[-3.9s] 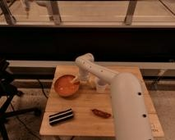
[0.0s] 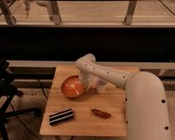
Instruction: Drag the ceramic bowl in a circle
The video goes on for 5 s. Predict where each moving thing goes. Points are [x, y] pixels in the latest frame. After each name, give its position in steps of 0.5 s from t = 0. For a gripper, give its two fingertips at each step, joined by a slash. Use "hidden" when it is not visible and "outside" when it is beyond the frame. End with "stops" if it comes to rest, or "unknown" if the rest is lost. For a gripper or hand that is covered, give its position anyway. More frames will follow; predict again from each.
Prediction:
orange ceramic bowl: [74, 87] [78, 88] [77, 88] [73, 91] [68, 91] [62, 90] [63, 84] [71, 79] [81, 77] [83, 83] [78, 90]
clear plastic cup: [101, 85] [103, 84] [103, 84] [103, 84] [103, 84] [103, 84] [103, 84] [103, 84] [104, 83] [106, 85] [106, 85]
robot's right gripper: [84, 89]/[83, 89] [90, 90]/[89, 89] [88, 90]/[86, 90] [86, 93]/[84, 93] [79, 93]/[78, 93] [74, 88]/[73, 88] [74, 84]/[72, 84] [82, 79]/[81, 79] [92, 78]/[91, 78] [94, 84]/[92, 84] [91, 89]/[89, 89]

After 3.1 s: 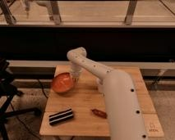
orange ceramic bowl: [63, 83] [73, 78] [83, 77] [82, 84] [77, 91] [71, 96] [61, 96] [62, 88] [69, 82] [76, 82] [80, 86]
clear plastic cup: [103, 84] [103, 84] [104, 83] [106, 85] [106, 85] [106, 85] [106, 85] [106, 85] [106, 85] [107, 86] [108, 86]
robot's right gripper: [75, 82]/[73, 82] [84, 79]/[83, 78] [93, 79]/[92, 78] [93, 85]/[92, 84] [90, 91]/[88, 91] [83, 95]/[81, 95] [74, 93]/[72, 93] [74, 86]/[72, 86] [79, 82]/[78, 81] [90, 80]/[89, 80] [95, 85]/[94, 85]

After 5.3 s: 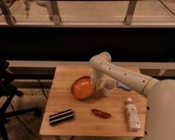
orange ceramic bowl: [83, 88] [75, 93] [67, 97] [63, 94] [65, 86] [74, 81] [80, 82] [82, 87] [82, 93] [74, 93] [65, 94]
robot's right gripper: [95, 88]/[94, 88] [88, 92]/[87, 92] [80, 94]/[79, 94] [75, 91]/[74, 91] [77, 85]/[75, 85] [84, 81]/[83, 81] [92, 81]/[91, 80] [94, 88]/[93, 88] [95, 93]/[94, 93] [84, 95]/[83, 95] [77, 92]/[76, 92]

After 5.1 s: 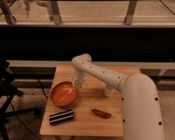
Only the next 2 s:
orange ceramic bowl: [63, 94] [68, 86] [77, 82] [83, 85] [83, 92]
robot's right gripper: [76, 91]/[75, 91] [78, 85]/[77, 85] [88, 82]/[87, 82] [95, 84]/[94, 84] [96, 90]/[95, 90]

